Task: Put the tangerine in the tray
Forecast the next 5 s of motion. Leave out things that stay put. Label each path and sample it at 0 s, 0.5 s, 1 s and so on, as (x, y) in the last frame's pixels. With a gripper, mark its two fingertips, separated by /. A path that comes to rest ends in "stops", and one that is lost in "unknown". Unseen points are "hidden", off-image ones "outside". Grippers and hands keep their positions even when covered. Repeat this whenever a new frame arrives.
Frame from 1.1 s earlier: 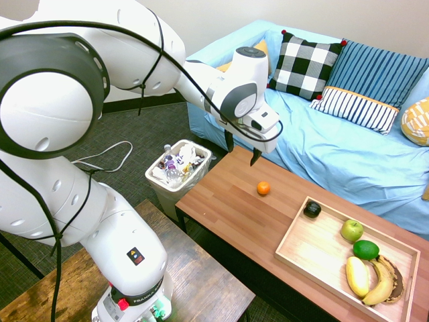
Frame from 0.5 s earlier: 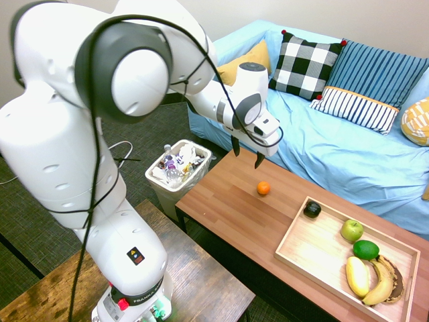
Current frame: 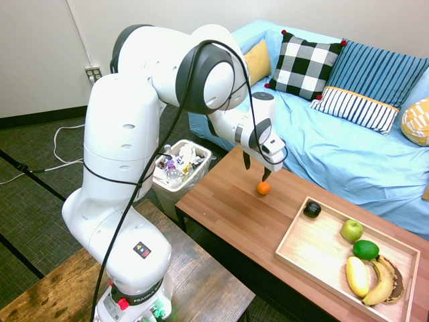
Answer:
orange tangerine: (263, 188) (263, 188) (263, 188) (263, 188) (266, 185) (294, 173) (307, 202) (320, 232) (323, 245) (321, 249) (320, 251)
gripper: (264, 178)/(250, 167) (267, 191)/(254, 179) (269, 194)/(256, 182) (270, 192)/(258, 181) (268, 188)/(262, 181) (302, 176)/(294, 169) (330, 207)/(322, 198) (330, 238)/(322, 228) (327, 251)/(320, 241) (324, 254)/(317, 244) (325, 255)/(317, 245)

